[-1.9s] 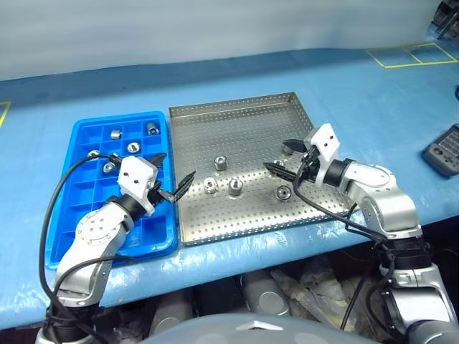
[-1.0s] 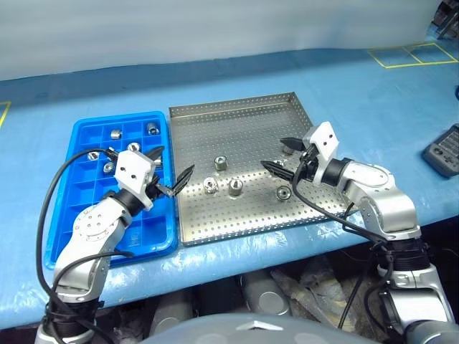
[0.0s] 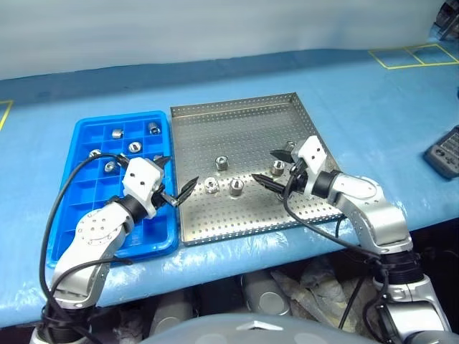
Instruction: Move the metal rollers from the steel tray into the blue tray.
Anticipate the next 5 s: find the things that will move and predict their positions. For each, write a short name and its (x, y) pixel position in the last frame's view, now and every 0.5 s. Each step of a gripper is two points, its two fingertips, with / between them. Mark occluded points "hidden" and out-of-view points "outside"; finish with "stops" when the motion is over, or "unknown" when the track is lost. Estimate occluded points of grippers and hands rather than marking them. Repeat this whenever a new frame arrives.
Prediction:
metal roller: (212, 185) (216, 185) (213, 185) (210, 185) (207, 185) (208, 183) (196, 168) (138, 168) (105, 170) (112, 169) hidden
metal roller: (236, 187) (241, 187) (238, 187) (235, 187) (232, 186) (233, 186) (234, 187) (249, 189) (259, 191) stops
metal roller: (222, 163) (227, 163) (224, 163) (221, 163) (218, 163) (218, 163) (219, 163) (237, 164) (249, 164) stops
metal roller: (278, 168) hidden hidden hidden hidden hidden hidden hidden (308, 177) (309, 178) hidden
metal roller: (290, 148) (298, 150) (294, 149) (289, 148) (286, 147) (286, 147) (288, 148) (309, 156) (323, 161) stops
metal roller: (284, 193) hidden hidden hidden hidden hidden hidden hidden (307, 207) stops
left gripper: (171, 157)/(199, 176) (182, 164)/(207, 181) (189, 169)/(210, 184) (195, 175)/(212, 187) (201, 179)/(214, 189) (202, 178)/(213, 188) (189, 164)/(203, 174) (131, 166)/(147, 172) (98, 170)/(115, 173) (104, 170)/(121, 172) (114, 153)/(143, 155)
right gripper: (251, 174)/(270, 152) (230, 188)/(247, 160) (228, 189)/(245, 160) (225, 189)/(242, 159) (222, 188)/(240, 158) (222, 186)/(240, 156) (227, 196)/(241, 168) (221, 198)/(232, 168) (217, 200)/(227, 168) (217, 201)/(227, 169) (219, 198)/(230, 166)

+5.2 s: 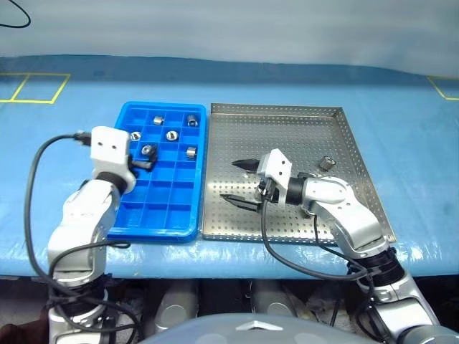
metal roller: hidden (102, 185) (70, 208) (64, 212) (65, 211) (77, 201) (99, 184) (121, 173) (128, 169) (128, 168) (110, 179)
metal roller: (263, 191) (248, 189) (224, 187) (219, 187) (218, 186) (187, 183) (137, 178) (105, 190) (111, 202) hidden hidden
metal roller: (252, 166) (234, 165) (206, 164) hidden hidden hidden (241, 164) (247, 164) hidden hidden hidden
metal roller: hidden hidden (256, 163) (257, 163) (258, 163) (270, 167) (291, 173) (306, 176) hidden hidden hidden
metal roller: (327, 163) (306, 156) (273, 145) (267, 143) (268, 143) (281, 147) (304, 154) (324, 163) (331, 168) (331, 168) (313, 160)
metal roller: (311, 209) (295, 201) (269, 190) (265, 187) (266, 188) hidden hidden (307, 209) (312, 212) (315, 214) hidden
left gripper: (118, 143)/(156, 145) (191, 145)/(224, 160) (213, 168)/(239, 187) (214, 179)/(233, 192) (213, 181)/(228, 189) (181, 178)/(197, 184) (129, 173)/(149, 177) (96, 179)/(121, 181) (100, 172)/(132, 176) (141, 149)/(174, 160) (184, 154)/(210, 166)
right gripper: (219, 195)/(232, 163) (242, 188)/(259, 159) (258, 197)/(276, 169) (257, 196)/(277, 168) (253, 198)/(273, 170) (241, 200)/(258, 172) (224, 202)/(236, 172) (214, 203)/(223, 172) (216, 201)/(225, 170) (222, 197)/(234, 166) (239, 194)/(254, 167)

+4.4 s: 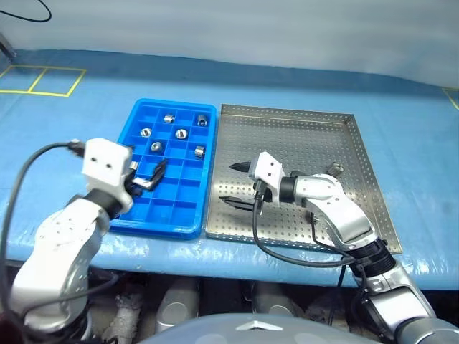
metal roller: (132, 166) (114, 177) (95, 187) (93, 189) (94, 188) (105, 182) (120, 173) (128, 169) (126, 170) (126, 170) (109, 179)
metal roller: hidden hidden (85, 236) (82, 239) (83, 238) hidden hidden hidden hidden hidden (96, 226)
metal roller: hidden hidden (228, 164) (224, 162) (224, 161) (189, 165) (147, 172) (126, 180) (131, 187) hidden hidden
metal roller: (335, 170) (317, 161) (299, 153) (296, 152) (297, 153) (309, 158) (323, 164) (331, 168) (330, 167) (329, 166) (312, 157)
metal roller: (315, 214) hidden hidden hidden hidden hidden hidden (313, 212) (313, 211) (313, 211) (300, 203)
left gripper: (133, 148)/(167, 159) (176, 153)/(203, 165) (219, 158)/(239, 171) (218, 158)/(230, 167) (217, 157)/(229, 166) (181, 163)/(196, 170) (138, 171)/(155, 177) (117, 180)/(136, 185) (141, 176)/(161, 185) (181, 152)/(205, 170) (228, 152)/(247, 180)
right gripper: (219, 197)/(229, 166) (235, 195)/(250, 167) (252, 193)/(270, 167) (250, 192)/(268, 166) (245, 193)/(263, 166) (235, 195)/(250, 167) (223, 197)/(235, 168) (216, 200)/(226, 169) (226, 193)/(238, 164) (244, 179)/(261, 154) (282, 166)/(305, 154)

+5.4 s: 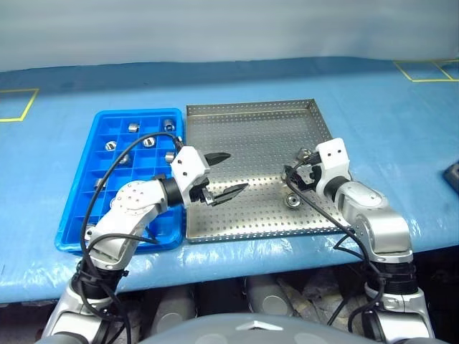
metal roller: (100, 184) (100, 184) (100, 185) (98, 186) hidden (124, 171) (124, 170) (124, 170) (118, 173) (98, 185) (93, 189)
metal roller: (89, 232) (90, 232) (90, 233) (88, 234) (90, 232) (105, 219) (108, 214) hidden hidden (87, 234) (82, 239)
metal roller: (116, 203) (117, 201) (116, 201) (116, 201) hidden (139, 190) (139, 189) (138, 188) hidden (117, 201) (110, 206)
metal roller: (288, 173) (289, 173) (289, 172) (283, 168) (245, 156) (185, 164) (164, 168) (164, 169) hidden hidden (138, 184)
metal roller: (303, 155) (303, 155) (303, 154) (303, 154) (306, 155) (324, 163) (330, 167) (330, 167) hidden (303, 154) (296, 152)
metal roller: (293, 200) (293, 200) (292, 200) (292, 199) (294, 200) (310, 209) (313, 212) (313, 212) (309, 210) (292, 200) (288, 198)
left gripper: (231, 155)/(249, 183) (228, 156)/(245, 183) (226, 154)/(244, 182) (220, 153)/(239, 181) (160, 146)/(187, 170) (94, 167)/(130, 184) (102, 173)/(137, 187) (117, 169)/(150, 185) (184, 145)/(211, 166) (237, 134)/(257, 158) (238, 145)/(257, 169)
right gripper: (284, 166)/(307, 156) (276, 171)/(298, 161) (279, 174)/(297, 165) (275, 172)/(291, 163) (238, 162)/(252, 150) (179, 171)/(189, 156) (158, 175)/(168, 159) (157, 169)/(167, 149) (239, 140)/(261, 127) (291, 145)/(314, 136) (285, 149)/(307, 143)

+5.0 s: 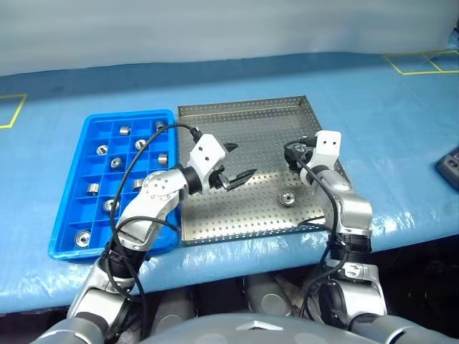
metal roller: (93, 189) (94, 189) (94, 188) (98, 186) (113, 177) (122, 171) (123, 169) (116, 172) (89, 189) (81, 195) (82, 194)
metal roller: (82, 239) (84, 238) (84, 238) (87, 235) (99, 223) (105, 214) (105, 210) hidden (73, 237) stops
metal roller: (110, 206) (112, 205) (112, 205) (116, 202) (128, 195) (136, 189) (138, 188) hidden (106, 208) stops
metal roller: (138, 184) (140, 184) (140, 184) (144, 182) (157, 177) hidden (165, 172) (162, 174) (139, 184) (132, 187) (133, 188)
metal roller: (296, 152) (296, 152) (292, 149) (251, 157) (188, 187) (153, 203) (152, 213) (152, 221) hidden hidden hidden
metal roller: (288, 198) (289, 198) (289, 198) (292, 200) (304, 206) (310, 210) (311, 211) hidden (283, 196) stops
left gripper: (238, 145)/(257, 169) (237, 146)/(256, 170) (235, 147)/(254, 171) (194, 152)/(218, 175) (112, 169)/(145, 189) (79, 185)/(115, 201) (87, 184)/(121, 200) (162, 161)/(189, 180) (222, 165)/(241, 192) (230, 172)/(247, 199) (229, 175)/(246, 201)
right gripper: (285, 149)/(307, 143) (287, 152)/(304, 148) (285, 150)/(300, 146) (240, 160)/(254, 147) (173, 195)/(183, 177) (137, 214)/(147, 194) (135, 218)/(148, 192) (209, 176)/(229, 159) (247, 182)/(270, 170) (260, 196)/(283, 184) (271, 201)/(288, 191)

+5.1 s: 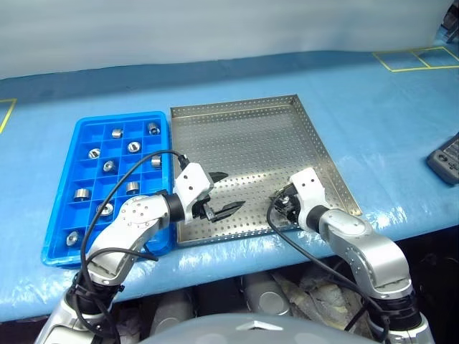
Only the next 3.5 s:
metal roller: (82, 194) (89, 189) hidden (122, 169) (120, 170) hidden (105, 178) (105, 178)
metal roller: (72, 239) hidden hidden (108, 208) hidden hidden (91, 220) (91, 220)
metal roller: (105, 210) hidden (125, 196) (140, 187) (138, 188) hidden hidden hidden
metal roller: (133, 188) (139, 185) (152, 178) (168, 172) (166, 173) (166, 173) hidden hidden
metal roller: hidden hidden (145, 228) (157, 219) (155, 219) (151, 222) (145, 226) (145, 226)
metal roller: (283, 200) (243, 181) (198, 170) (176, 187) (181, 191) (179, 197) (172, 199) (172, 199)
left gripper: (229, 175)/(245, 201) (186, 170)/(208, 193) (133, 170)/(161, 188) (113, 178)/(147, 194) (140, 162)/(170, 180) (178, 144)/(204, 163) (193, 140)/(217, 160) (195, 143)/(219, 163)
right gripper: (273, 202)/(289, 192) (231, 185)/(245, 173) (184, 175)/(196, 161) (164, 195)/(173, 178) (187, 182)/(201, 160) (228, 165)/(246, 142) (242, 174)/(261, 148) (242, 173)/(261, 148)

